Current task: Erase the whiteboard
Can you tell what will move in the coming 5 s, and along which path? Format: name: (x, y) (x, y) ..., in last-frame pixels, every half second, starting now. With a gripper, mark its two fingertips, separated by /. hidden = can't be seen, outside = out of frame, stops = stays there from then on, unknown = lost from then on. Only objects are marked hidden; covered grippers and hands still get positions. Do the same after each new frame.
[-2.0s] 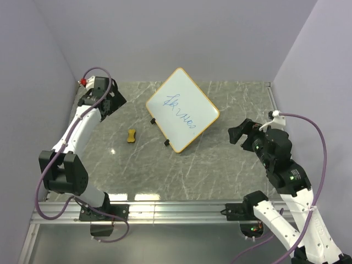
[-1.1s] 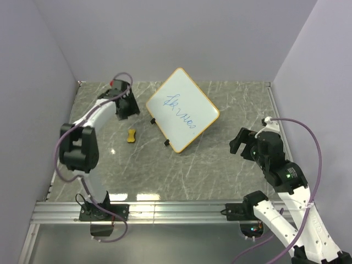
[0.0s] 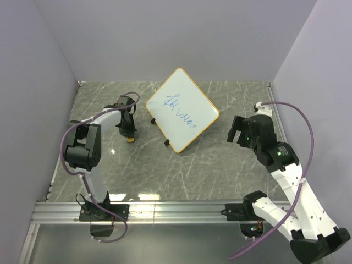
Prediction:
yellow bone-shaped eraser: (131, 136) (146, 105) (176, 106) (188, 118) (189, 130) (182, 130) (179, 129) (187, 134) (177, 125) (178, 115) (175, 116)
robot's left gripper: (131, 137)/(132, 137) (147, 105)/(147, 105) (181, 109)/(181, 109) (190, 119)/(190, 119) (189, 132)/(190, 132) (187, 132)/(187, 132) (176, 127)/(177, 127) (192, 139)/(192, 139) (174, 125)/(174, 125) (183, 117)/(184, 117) (183, 119)/(184, 119)
robot's right gripper: (230, 133)/(249, 137) (198, 86)/(214, 90) (196, 90)/(206, 95) (195, 101)/(196, 101) stops

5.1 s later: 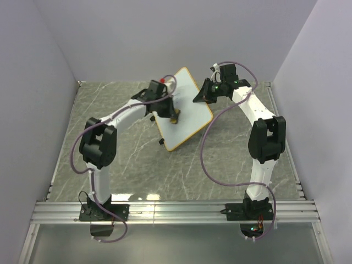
yellow bone-shaped eraser: (175, 116) (177, 125) (184, 131) (180, 141) (178, 136) (169, 115) (158, 108) (182, 113) (173, 105) (165, 102) (185, 100)
robot's left gripper: (176, 117)/(177, 117) (181, 127)/(181, 127) (185, 132)/(185, 132) (182, 141)/(182, 141) (182, 139)/(183, 139) (175, 117)/(176, 117) (157, 108)/(157, 108) (187, 110)/(187, 110) (171, 103)/(171, 103) (165, 103)/(165, 103) (189, 100)/(189, 100)

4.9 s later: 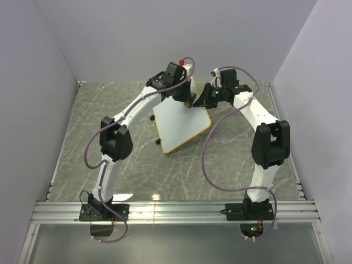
yellow bone-shaped eraser: (189, 100) (162, 97) (178, 99) (151, 92) (131, 119) (125, 133) (132, 136) stops
robot's left gripper: (190, 101)/(190, 101) (164, 99)/(164, 99) (175, 99)/(175, 99) (155, 90)/(155, 89) (130, 120)/(130, 120) (125, 133)/(126, 133) (120, 140)/(134, 136) (116, 120)/(133, 114) (128, 104)/(146, 97) (141, 99)/(160, 93) (144, 92)/(163, 85)
robot's right gripper: (194, 107)/(194, 107) (194, 108)/(194, 108) (193, 108)/(193, 108) (191, 108)/(191, 108) (184, 113)/(193, 116) (184, 112)/(198, 116) (195, 103)/(211, 105) (217, 125)/(235, 126) (229, 136)/(248, 136) (231, 144)/(249, 144) (229, 147)/(247, 147)

